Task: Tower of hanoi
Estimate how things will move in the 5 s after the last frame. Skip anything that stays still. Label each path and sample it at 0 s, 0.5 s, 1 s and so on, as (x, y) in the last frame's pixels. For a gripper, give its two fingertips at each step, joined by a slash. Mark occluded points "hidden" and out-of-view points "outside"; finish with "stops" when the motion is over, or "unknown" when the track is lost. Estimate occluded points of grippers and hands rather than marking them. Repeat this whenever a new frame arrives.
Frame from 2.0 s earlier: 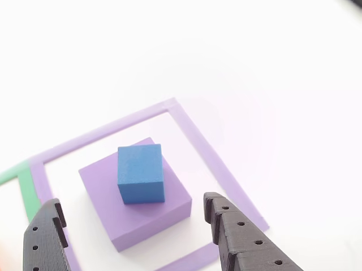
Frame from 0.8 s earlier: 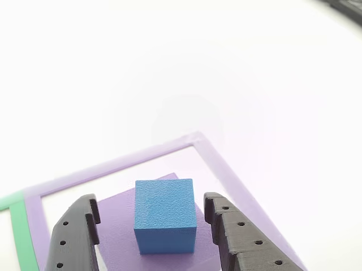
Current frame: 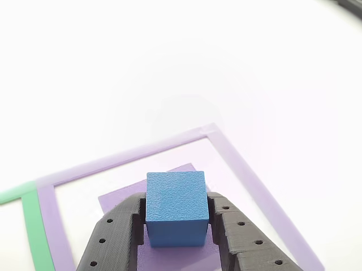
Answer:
small blue cube: (177, 209) (177, 209) (177, 209) (177, 209) (177, 209) (177, 209) (177, 209) (177, 209) (174, 213) (144, 260) (117, 182)
large purple block: (173, 226) (187, 212) (220, 119) (268, 110) (302, 151) (338, 224) (351, 239) (361, 250) (361, 250) (324, 263) (256, 175)
medium green block: hidden (0, 264) (77, 147) (143, 110) (155, 144) (159, 220) (165, 230) (169, 237) (169, 238) (141, 270) (116, 190)
black two-finger gripper: (143, 194)/(209, 194) (143, 194)/(209, 194) (143, 194)/(209, 194) (143, 194)/(209, 194) (143, 194)/(209, 194) (143, 194)/(209, 194) (143, 194)/(209, 194) (143, 194)/(209, 194) (111, 194)/(208, 194) (85, 196)/(208, 194) (145, 196)/(208, 194)

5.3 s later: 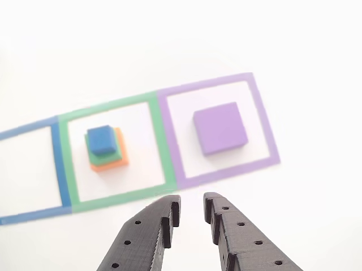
small blue cube: (102, 141) (43, 153) (5, 172) hidden hidden hidden hidden hidden hidden hidden (99, 116)
large purple block: (221, 129) (175, 115) (133, 133) (98, 172) (95, 193) (104, 203) (112, 213) (130, 197) (142, 183) stops
medium green block: (103, 147) (49, 159) (13, 178) hidden hidden hidden hidden hidden hidden hidden (101, 124)
black two-finger gripper: (177, 196)/(208, 194) (111, 199)/(208, 194) (34, 205)/(208, 194) (0, 215)/(208, 194) (1, 215)/(208, 194) (3, 214)/(208, 194) (5, 212)/(208, 194) (37, 205)/(210, 194) (74, 197)/(213, 194) stops

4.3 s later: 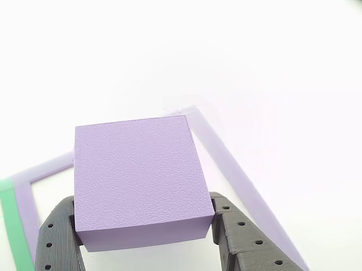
small blue cube: hidden hidden (119, 118) (210, 123) (269, 127) (335, 166) hidden hidden hidden hidden (297, 207)
large purple block: (142, 183) (142, 183) (142, 183) (142, 183) (142, 183) (142, 183) (142, 183) (142, 183) (139, 198) (127, 222) (112, 194)
medium green block: hidden hidden (120, 125) (204, 129) (257, 134) (319, 188) (355, 238) (361, 248) (361, 250) (350, 257) (281, 217)
black two-finger gripper: (74, 197)/(213, 194) (74, 197)/(213, 194) (74, 197)/(213, 194) (74, 197)/(213, 194) (74, 197)/(213, 194) (74, 197)/(213, 194) (74, 197)/(213, 194) (74, 197)/(213, 194) (60, 199)/(209, 194) (53, 201)/(208, 194) (109, 196)/(208, 194)

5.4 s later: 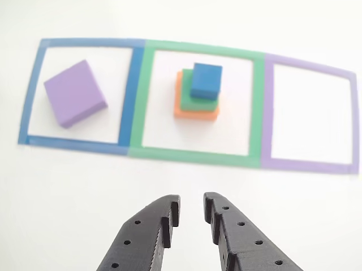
small blue cube: (206, 81) (174, 123) (152, 176) (148, 213) (153, 211) (161, 207) (169, 203) (176, 200) stops
large purple block: (76, 94) (35, 148) (1, 208) (0, 243) (0, 246) (0, 241) (0, 236) (0, 231) (35, 177) (77, 125) (124, 98)
medium green block: (200, 91) (169, 136) (149, 193) (145, 232) (150, 233) (154, 231) (159, 228) (163, 226) (168, 171) (194, 125) (244, 115)
black two-finger gripper: (176, 196)/(208, 194) (109, 197)/(208, 194) (59, 199)/(208, 194) (58, 199)/(208, 194) (64, 198)/(208, 194) (91, 197)/(209, 194) (117, 196)/(209, 194) (143, 194)/(209, 194) stops

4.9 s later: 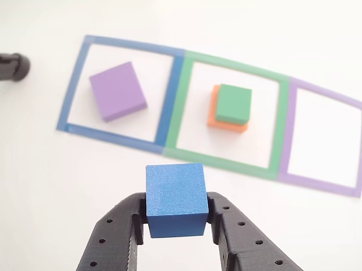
small blue cube: (176, 200) (176, 200) (176, 200) (176, 200) (176, 200) (176, 204) (171, 234) (111, 215) (75, 165) hidden hidden
large purple block: (118, 91) (149, 125) (152, 188) (164, 210) (172, 227) (167, 227) (164, 248) (111, 220) (79, 168) (51, 187) (23, 223)
medium green block: (233, 104) (287, 159) (346, 223) hidden hidden hidden hidden (288, 239) (207, 171) (169, 179) (142, 208)
black two-finger gripper: (143, 194)/(209, 194) (143, 194)/(209, 194) (143, 194)/(209, 194) (143, 194)/(209, 194) (143, 194)/(209, 194) (135, 194)/(209, 194) (99, 195)/(208, 194) (153, 195)/(208, 194) (175, 196)/(208, 194) (131, 199)/(208, 194) (74, 202)/(208, 194)

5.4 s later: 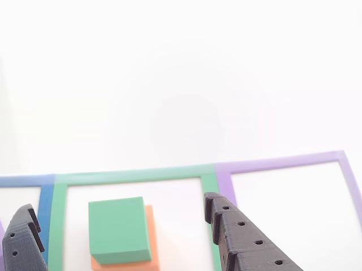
small blue cube: hidden hidden hidden hidden hidden hidden (0, 236) (0, 191) (0, 161) hidden hidden
large purple block: (0, 251) hidden (0, 231) (0, 230) (0, 227) (0, 224) (3, 234) (1, 192) (0, 163) hidden hidden
medium green block: (119, 230) (117, 229) (134, 214) (149, 209) (156, 207) (164, 204) stops
black two-finger gripper: (28, 205)/(208, 194) (28, 205)/(208, 194) (28, 205)/(208, 194) (39, 203)/(208, 194) (71, 199)/(209, 194) (112, 195)/(210, 194) (120, 194)/(210, 194) stops

